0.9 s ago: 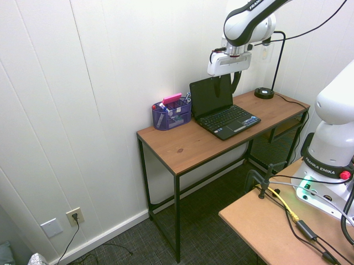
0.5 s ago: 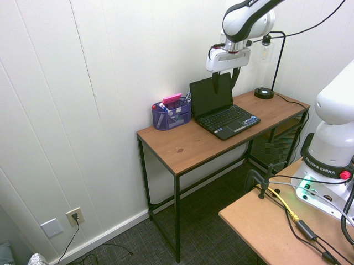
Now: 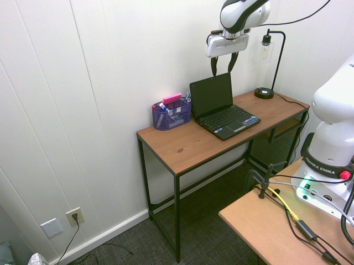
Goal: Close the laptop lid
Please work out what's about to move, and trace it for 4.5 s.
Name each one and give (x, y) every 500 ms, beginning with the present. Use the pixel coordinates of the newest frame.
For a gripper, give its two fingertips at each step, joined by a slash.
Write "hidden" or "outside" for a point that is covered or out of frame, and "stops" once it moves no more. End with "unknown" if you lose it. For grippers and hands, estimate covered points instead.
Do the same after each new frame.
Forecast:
black laptop: (221, 108) (221, 108) (221, 108) (221, 108) (221, 108) (221, 108) (224, 109) (227, 114) (228, 117) (229, 120)
robot gripper: (215, 77)/(229, 73) (206, 72)/(220, 68) (203, 75)/(215, 72) (202, 79)/(211, 76) (204, 81)/(208, 80) (208, 82)/(209, 82) (217, 85)/(219, 85) (230, 100)/(231, 100) (237, 110)/(238, 110) (243, 120)/(244, 120)

